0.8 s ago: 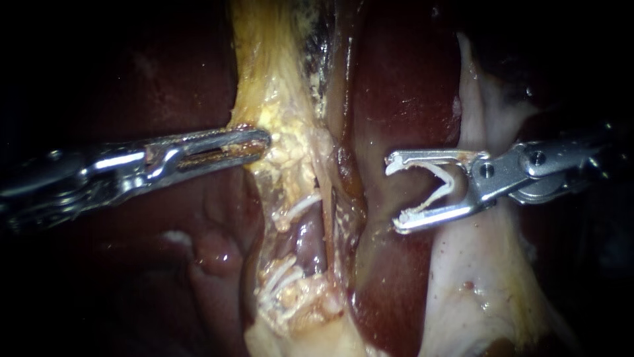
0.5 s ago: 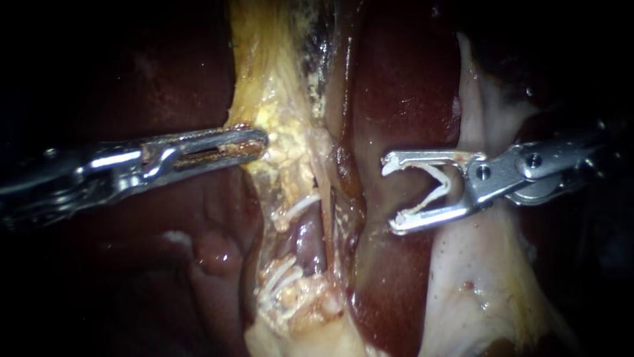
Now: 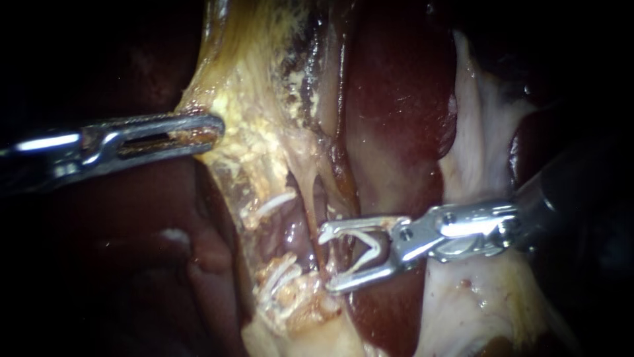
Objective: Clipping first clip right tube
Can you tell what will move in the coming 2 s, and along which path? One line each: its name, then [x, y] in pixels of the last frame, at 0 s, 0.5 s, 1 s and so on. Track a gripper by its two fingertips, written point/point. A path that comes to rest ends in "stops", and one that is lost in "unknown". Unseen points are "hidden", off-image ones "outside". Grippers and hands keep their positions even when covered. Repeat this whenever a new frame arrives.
white surgical clip: [349, 252] [334, 262] [323, 272] [324, 274] [329, 268]
right gripper: [321, 228]/[329, 290] [305, 239]/[314, 297] [292, 253]/[303, 304] [291, 264]/[300, 297] [296, 266]/[302, 281]

